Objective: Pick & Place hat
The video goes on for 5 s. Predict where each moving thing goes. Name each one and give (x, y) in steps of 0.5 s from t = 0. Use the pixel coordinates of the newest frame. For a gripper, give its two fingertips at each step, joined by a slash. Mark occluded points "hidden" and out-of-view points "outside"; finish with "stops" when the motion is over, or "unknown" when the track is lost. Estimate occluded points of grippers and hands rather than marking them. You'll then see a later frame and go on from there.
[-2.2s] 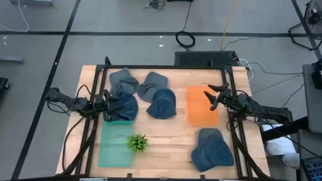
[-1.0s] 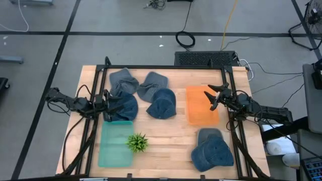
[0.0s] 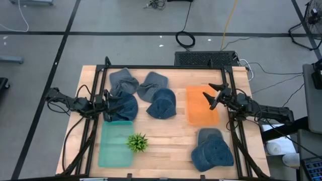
robot's right gripper: (203, 92)/(209, 84) (204, 86)/(211, 79) (209, 77)/(218, 71) (208, 75)/(217, 69) (208, 69)/(218, 63) (208, 72)/(218, 68) (203, 85)/(210, 82) (207, 95)/(215, 93) (205, 101)/(214, 99) (196, 123)/(203, 119) (189, 153)/(195, 148)

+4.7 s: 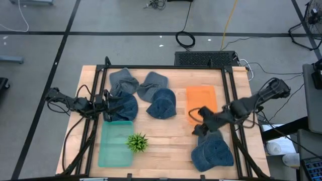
blue cap: (212, 153) (212, 153) (212, 153) (212, 153) (212, 153) (213, 154) (212, 154) (207, 143) (200, 127) (197, 106) (194, 98)
robot's right gripper: (192, 136)/(198, 131) (189, 162)/(195, 156) (205, 149)/(212, 141) (214, 139)/(221, 130) (218, 143)/(224, 133) (218, 147)/(222, 137) (219, 144)/(219, 142) (215, 145)/(215, 145) (206, 119)/(206, 119) (202, 101)/(202, 101) (200, 93)/(200, 93)

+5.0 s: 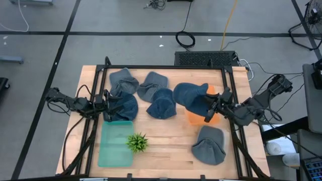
blue cap: (194, 98) (196, 91) (196, 92) (197, 90) (196, 93) (194, 100) (194, 102) (194, 98) (196, 96) (199, 95) (201, 96)
robot's right gripper: (200, 93)/(200, 93) (203, 88)/(203, 88) (203, 87)/(203, 87) (203, 87)/(203, 87) (204, 91)/(204, 91) (201, 96)/(201, 96) (200, 97)/(200, 97) (200, 93)/(200, 93) (202, 90)/(202, 90) (206, 89)/(206, 89) (205, 92)/(205, 92)

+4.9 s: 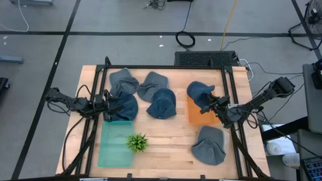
robot's right gripper: (205, 92)/(205, 92) (203, 93)/(209, 90) (207, 89)/(215, 85) (215, 78)/(216, 78) (217, 76)/(217, 76) (209, 81)/(209, 81) (195, 83)/(195, 83) (187, 86)/(187, 86) (193, 90)/(193, 90) (207, 103)/(207, 103) (216, 109)/(216, 109)

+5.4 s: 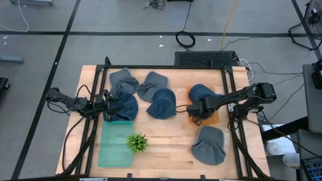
blue cap: (204, 99) (203, 101) (201, 103) (200, 105) stops
robot's left gripper: (123, 99)/(123, 106) (123, 99)/(123, 106) (123, 99)/(123, 106) (123, 99)/(123, 106) (123, 99)/(123, 106) (123, 99)/(123, 105) (123, 99)/(123, 105) (122, 97)/(123, 103) (120, 93)/(122, 101) (119, 86)/(123, 97) (122, 85)/(126, 93)
robot's right gripper: (204, 114)/(204, 114) (192, 115)/(192, 115) (207, 100)/(207, 100) (208, 109)/(208, 109) (212, 100)/(212, 100) (200, 92)/(200, 92) (187, 92)/(190, 87) (175, 100)/(178, 91) (178, 100)/(180, 90) (178, 100)/(181, 89) (182, 95)/(186, 84)

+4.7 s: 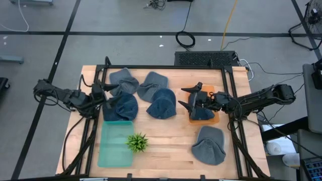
blue cap: (163, 105) (163, 105) (163, 105) (163, 105) (163, 105) (163, 105) (163, 105) (163, 106) (160, 101) (158, 97) (157, 95)
robot's left gripper: (120, 85)/(125, 95) (122, 85)/(127, 92) (129, 89)/(134, 95) (135, 92)/(140, 97) (140, 103)/(146, 107) (147, 106)/(153, 109) (148, 108)/(154, 112) (151, 112)/(151, 113) (150, 107)/(150, 107) (147, 96)/(147, 96) (139, 92)/(139, 92)
robot's right gripper: (178, 100)/(181, 89) (185, 95)/(189, 84) (187, 94)/(190, 82) (187, 91)/(191, 79) (191, 90)/(194, 77) (191, 93)/(194, 80) stops

